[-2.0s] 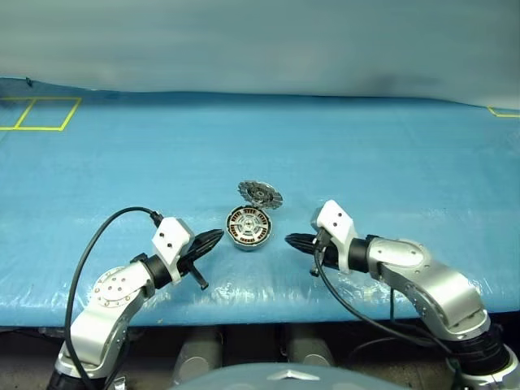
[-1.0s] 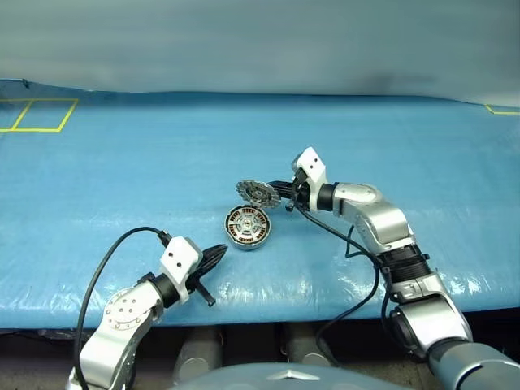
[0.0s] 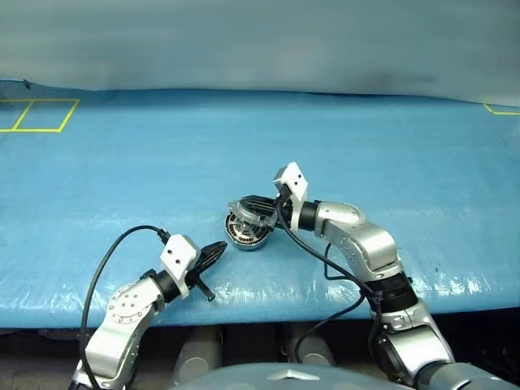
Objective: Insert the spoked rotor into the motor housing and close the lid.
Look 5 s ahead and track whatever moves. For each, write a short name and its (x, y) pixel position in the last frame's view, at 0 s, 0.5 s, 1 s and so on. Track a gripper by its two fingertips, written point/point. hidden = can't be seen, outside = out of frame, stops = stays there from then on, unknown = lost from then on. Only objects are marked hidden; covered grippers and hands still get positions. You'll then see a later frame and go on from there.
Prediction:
left gripper: (226, 242)/(227, 245) (223, 248)/(225, 250) (219, 249)/(220, 252) (218, 250)/(219, 253) (215, 242)/(217, 245) (214, 237)/(216, 240) (223, 240)/(224, 242) (229, 236)/(231, 238) (222, 228)/(223, 231) (223, 203)/(224, 206) (226, 205)/(227, 207)
right gripper: (240, 201)/(242, 198) (252, 199)/(254, 197) (238, 222)/(240, 219) (237, 230)/(239, 227) (242, 236)/(244, 234) (233, 220)/(253, 202) (224, 226)/(250, 204) (232, 227)/(250, 208) (232, 232)/(249, 210) (227, 232)/(245, 210) (228, 232)/(245, 210)

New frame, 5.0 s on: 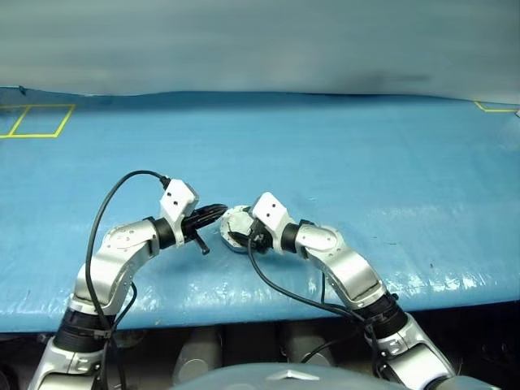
left gripper: (226, 205)/(227, 207) (221, 210)/(223, 212) (226, 212)/(227, 214) (232, 213)/(233, 215) stops
right gripper: (228, 232)/(245, 210) (227, 232)/(243, 210) (227, 232)/(242, 210) (229, 234)/(245, 210) (263, 249)/(284, 227) (261, 227)/(267, 239) (260, 226)/(266, 239) (249, 223)/(258, 242) (254, 225)/(261, 242) (258, 224)/(263, 242) (243, 245)/(249, 257)

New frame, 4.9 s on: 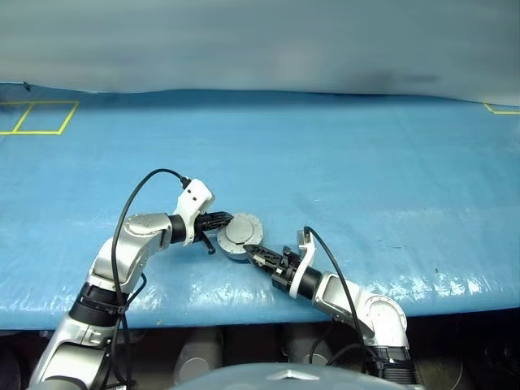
round motor housing with hinged lid: (240, 236) (238, 234) (253, 221) (271, 192) (266, 179) (245, 191) (235, 197) (230, 201) (224, 205) (204, 169) (197, 152)
left gripper: (232, 215)/(233, 218) (230, 213)/(230, 216) (240, 214)/(240, 217) (236, 204)/(234, 210) (225, 195)/(222, 207) (225, 196)/(222, 212) (226, 195)/(223, 212) (226, 194)/(223, 211) (227, 192)/(223, 210) (207, 157)/(203, 176) (200, 142)/(195, 160)
right gripper: (244, 246)/(249, 258) (242, 243)/(247, 256) (254, 230)/(260, 243) (271, 203)/(276, 217) (267, 194)/(273, 207) (247, 205)/(254, 218) (243, 213)/(249, 224) (243, 219)/(249, 228) (244, 225)/(249, 232) (248, 233)/(265, 227) (253, 235)/(280, 219)

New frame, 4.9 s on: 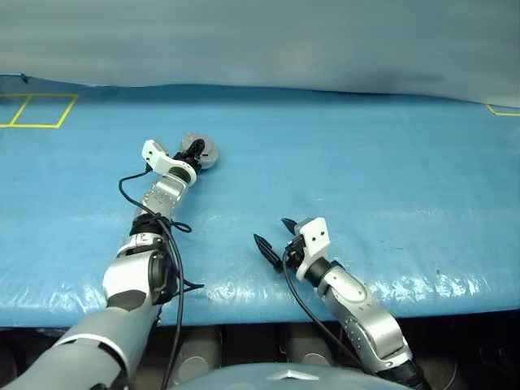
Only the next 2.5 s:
round motor housing with hinged lid: (198, 151) (192, 155) (185, 159) (183, 161) (187, 160) (189, 159)
left gripper: (201, 140)/(197, 158) (192, 150)/(188, 167) (183, 161)/(179, 175) (180, 181)/(181, 192) (174, 199)/(195, 212) (172, 211)/(206, 224)
right gripper: (253, 234)/(281, 219) (251, 238)/(278, 222) (248, 241)/(275, 225) (250, 242)/(277, 226) (266, 236)/(295, 222) (275, 233)/(305, 220)

